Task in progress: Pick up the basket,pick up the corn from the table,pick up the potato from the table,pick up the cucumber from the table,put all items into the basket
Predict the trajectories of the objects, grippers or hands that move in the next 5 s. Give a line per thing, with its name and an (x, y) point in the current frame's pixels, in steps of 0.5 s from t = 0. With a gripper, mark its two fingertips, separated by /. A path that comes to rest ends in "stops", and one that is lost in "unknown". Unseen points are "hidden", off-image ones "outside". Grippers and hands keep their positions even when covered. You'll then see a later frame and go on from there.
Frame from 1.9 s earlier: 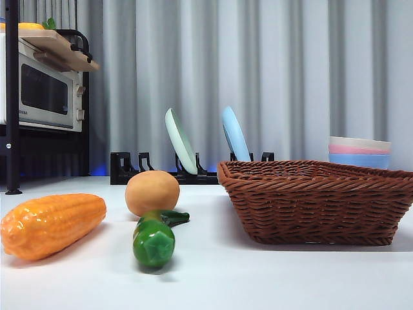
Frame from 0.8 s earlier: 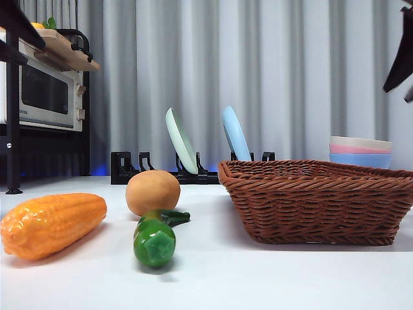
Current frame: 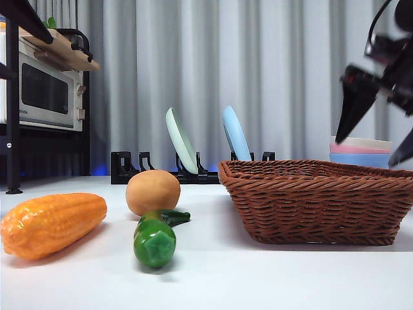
brown wicker basket: (319, 201) (325, 200) (336, 146) (342, 69) (343, 53) (336, 78) (295, 105) (272, 98) (273, 98) stops
tan potato: (152, 193) (152, 193) (152, 193) (153, 193) (154, 193) (146, 77) (194, 14) (267, 69) (261, 74) stops
orange-yellow corn cob: (52, 225) (52, 225) (52, 225) (52, 225) (52, 225) (52, 225) (52, 225) (52, 225) (52, 225) (52, 225) (50, 216)
left gripper: (51, 41)/(15, 76) (50, 44)/(13, 80) (98, 68)/(53, 104) (172, 141)/(127, 151) (176, 176)/(137, 177) (165, 69)/(129, 73) outside (303, 55)/(244, 70) outside outside (81, 171)/(20, 172)
right gripper: (338, 143)/(390, 165) (344, 173)/(362, 180) (357, 121)/(364, 123) (380, 42)/(387, 45) (387, 23)/(394, 26) (373, 48)/(379, 51) (320, 77)/(326, 80) (301, 64)/(307, 67) (298, 66)/(304, 69) stops

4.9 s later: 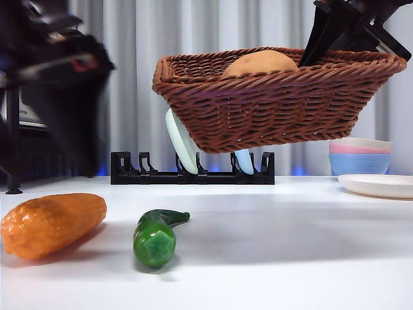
brown wicker basket: (276, 98) (276, 98) (276, 98) (275, 98) (274, 99) (280, 96) (305, 91) (314, 88) (313, 87) (313, 87) (288, 85)
tan potato: (261, 77) (261, 78) (261, 78) (260, 78) (264, 78) (278, 79) (305, 80) (316, 77) (315, 74) (315, 74) (289, 66)
orange-yellow corn cob: (52, 225) (42, 179) (34, 143) hidden (211, 66) (229, 85) (260, 83) (273, 80) (272, 78) (272, 78) (239, 72)
green pepper-shaped cucumber: (157, 235) (157, 235) (157, 235) (157, 235) (157, 235) (157, 235) (157, 235) (157, 235) (137, 235) (108, 51) (155, 7)
left gripper: (90, 176)/(23, 178) (45, 152)/(10, 152) (10, 132)/(0, 132) outside (236, 50)/(185, 67) outside (149, 130)/(77, 155) (168, 195)/(103, 206) (157, 234)/(129, 231) (127, 43)/(108, 39) outside
right gripper: (298, 68)/(305, 70) (298, 68)/(305, 71) (299, 68)/(305, 71) (297, 68)/(304, 70) (297, 67)/(303, 69) (306, 67)/(312, 69) (335, 70)/(342, 72) (348, 68)/(355, 70) (347, 65)/(354, 68) (348, 65)/(354, 68) (320, 59)/(326, 61)

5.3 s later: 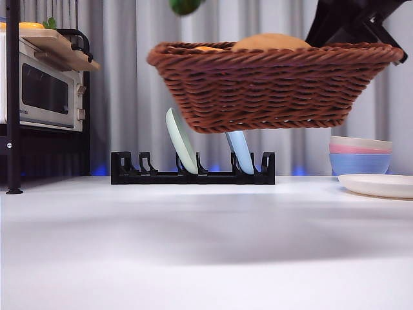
brown wicker basket: (272, 85) (267, 85) (244, 171) (245, 201) (248, 203) stops
tan potato: (272, 61) (285, 51) (263, 147) (264, 178) (266, 184) stops
orange-yellow corn cob: (218, 68) (213, 67) (206, 162) (207, 191) stops
right gripper: (302, 55)/(308, 57) (303, 52)/(309, 55) (285, 138)/(293, 140) (284, 145)/(300, 152) (277, 74)/(314, 98) outside outside outside outside outside outside

